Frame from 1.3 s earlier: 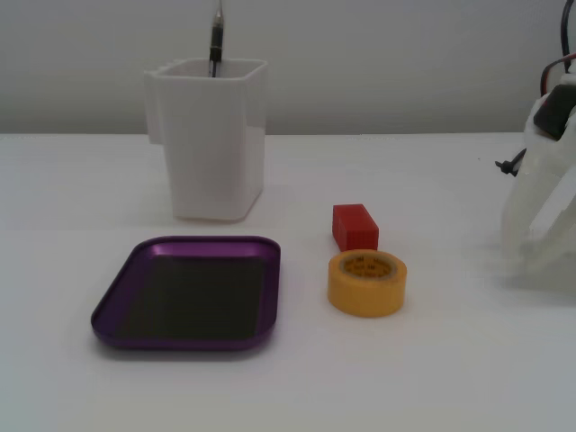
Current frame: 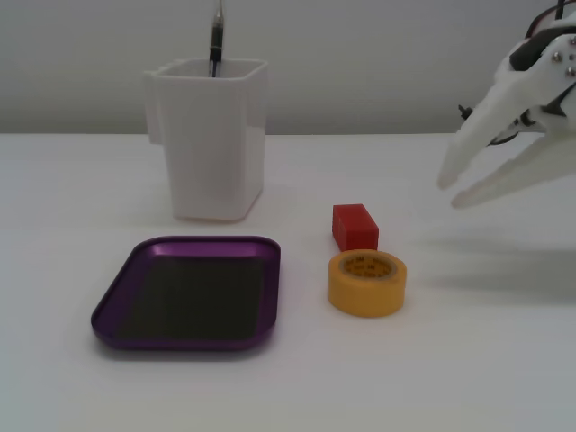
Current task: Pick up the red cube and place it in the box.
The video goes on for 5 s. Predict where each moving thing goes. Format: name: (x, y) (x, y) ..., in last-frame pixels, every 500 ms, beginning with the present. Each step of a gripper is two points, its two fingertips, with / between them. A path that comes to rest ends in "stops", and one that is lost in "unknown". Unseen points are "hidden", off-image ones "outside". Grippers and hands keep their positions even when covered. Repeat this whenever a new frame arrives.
red cube: (355, 229) (355, 229) (355, 229) (359, 228) (365, 227) (334, 218) (278, 204) (222, 189) (208, 242) (224, 256) (224, 260)
gripper: (452, 192)/(449, 188) (402, 155)/(372, 140) (375, 243)/(322, 243) (373, 231)/(324, 231) (379, 247)/(345, 246) (376, 207)/(364, 207) (376, 125)/(363, 120) (231, 209)/(218, 205) (223, 255)/(211, 252) (241, 258)/(222, 255) (228, 135)/(191, 123)

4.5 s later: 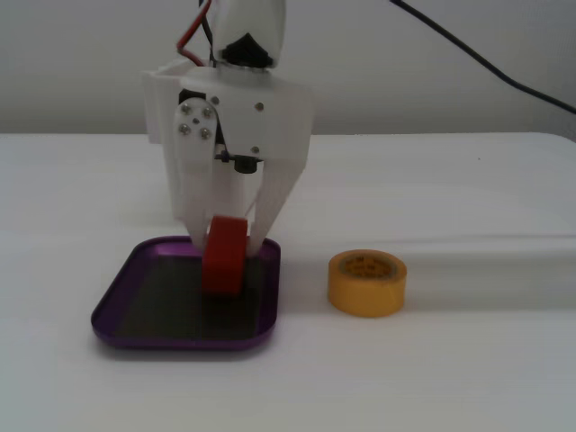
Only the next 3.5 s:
gripper: (241, 258)/(222, 255) (228, 135)/(191, 123) outside (496, 120)/(458, 112) (475, 227)/(445, 212) (463, 254)/(438, 234) (479, 268)/(477, 267) (481, 269)/(479, 268)

